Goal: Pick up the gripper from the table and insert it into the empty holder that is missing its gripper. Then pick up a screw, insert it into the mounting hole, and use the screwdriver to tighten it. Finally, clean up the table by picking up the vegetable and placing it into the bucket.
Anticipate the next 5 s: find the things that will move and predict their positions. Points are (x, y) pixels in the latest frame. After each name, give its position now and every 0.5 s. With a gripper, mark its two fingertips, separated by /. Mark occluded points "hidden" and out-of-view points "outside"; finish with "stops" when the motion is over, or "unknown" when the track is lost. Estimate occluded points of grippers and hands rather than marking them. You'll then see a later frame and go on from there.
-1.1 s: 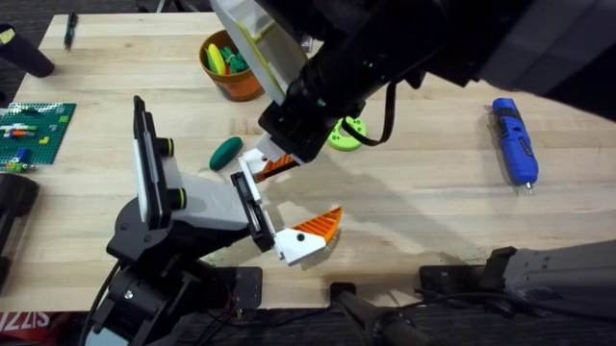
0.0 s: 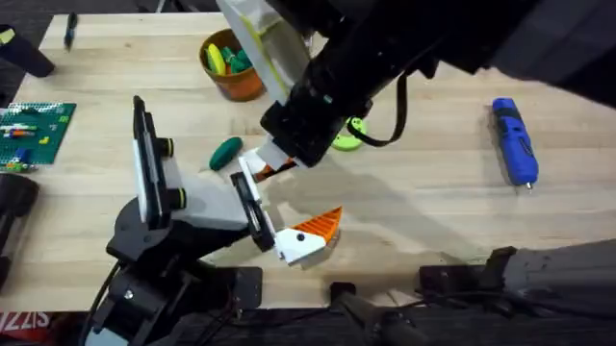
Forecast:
right gripper: (264, 157)/(271, 163) (263, 157)/(271, 163) (261, 156)/(269, 163) (255, 152)/(270, 164) (253, 142)/(270, 155) (255, 134)/(272, 147) (254, 141)/(271, 154) (253, 148)/(271, 162) (253, 151)/(270, 164) (250, 156)/(266, 169) (242, 161)/(258, 172)

